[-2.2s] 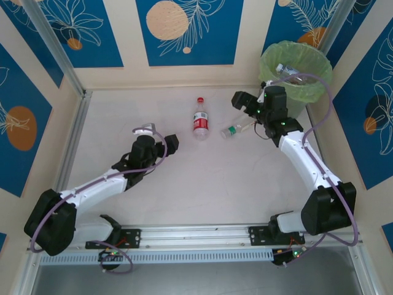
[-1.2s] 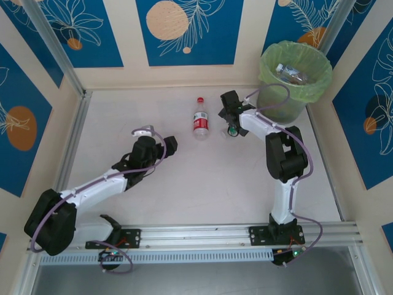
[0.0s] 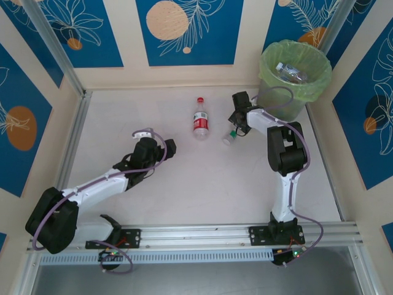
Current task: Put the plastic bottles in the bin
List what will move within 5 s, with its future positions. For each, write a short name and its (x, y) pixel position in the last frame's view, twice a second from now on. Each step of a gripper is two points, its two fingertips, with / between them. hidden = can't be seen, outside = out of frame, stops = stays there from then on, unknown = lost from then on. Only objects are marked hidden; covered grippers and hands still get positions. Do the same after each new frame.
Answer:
clear bottle with green band: (238, 126) (235, 116) (233, 107) (244, 94) (264, 79) (284, 65) (293, 61) (294, 63) (290, 65) (279, 63) (275, 62)
robot's left gripper: (151, 148)/(170, 142) (151, 149)/(170, 143) (153, 149)/(172, 143) (154, 149)/(173, 143) (154, 149)/(173, 143) (156, 149)/(174, 143) (161, 145)/(180, 141) (162, 147)/(181, 143) (163, 148)/(182, 143) (169, 145)/(187, 142) (179, 139)/(198, 138)
robot's right gripper: (236, 120)/(245, 126) (228, 117)/(237, 122) (225, 105)/(234, 109) (247, 80)/(256, 84) (279, 53)/(284, 62) (290, 52)/(290, 63) (300, 52)/(297, 64) (300, 56)/(296, 67) (299, 53)/(293, 76) (295, 46)/(292, 70) (285, 46)/(293, 68)

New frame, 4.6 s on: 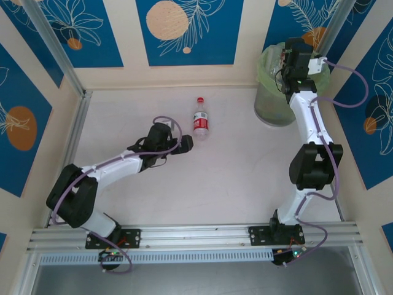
bottle with red cap and label: (201, 119) (201, 119) (201, 119) (201, 119) (203, 119) (206, 127) (212, 136) (227, 143) (231, 145) (240, 135) (251, 121)
robot's left gripper: (171, 144)/(189, 141) (181, 137)/(201, 136) (190, 131)/(210, 132) (195, 135)/(212, 137) (198, 134)/(209, 137) (194, 144)/(205, 147) (202, 153)/(211, 157) (216, 161)/(224, 168) (219, 162)/(227, 169) (219, 160)/(228, 169) (215, 161)/(230, 176)
robot's right gripper: (294, 44)/(293, 68) (279, 50)/(290, 70) (253, 83)/(267, 93) (248, 97)/(261, 106) (247, 99)/(261, 109) (247, 108)/(262, 119) (246, 113)/(260, 124) (241, 117)/(253, 127) (242, 120)/(247, 123) (245, 119)/(248, 122) (251, 115)/(255, 118)

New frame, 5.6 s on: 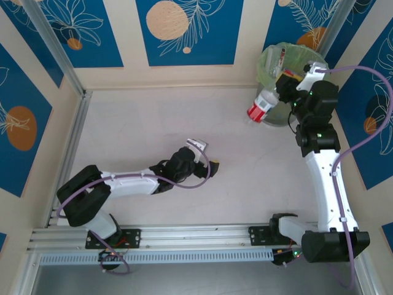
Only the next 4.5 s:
bottle with red cap and label: (264, 104) (282, 65) (289, 58) (295, 64) (294, 69) (291, 73) (289, 76) stops
robot's left gripper: (197, 151)/(215, 161) (196, 151)/(215, 160) (195, 151)/(214, 160) (194, 151)/(213, 159) (189, 151)/(208, 159) (143, 137)/(166, 137) (98, 148)/(121, 143) (110, 146)/(132, 145) (114, 144)/(135, 144) (114, 144)/(135, 144)
robot's right gripper: (284, 75)/(289, 76) (295, 26)/(303, 25) (295, 18)/(302, 17) (285, 35)/(291, 33) (286, 28)/(313, 23) (269, 58)/(297, 57) (245, 112)/(266, 109) (238, 141)/(257, 139) (239, 147)/(259, 142) (248, 134)/(268, 133)

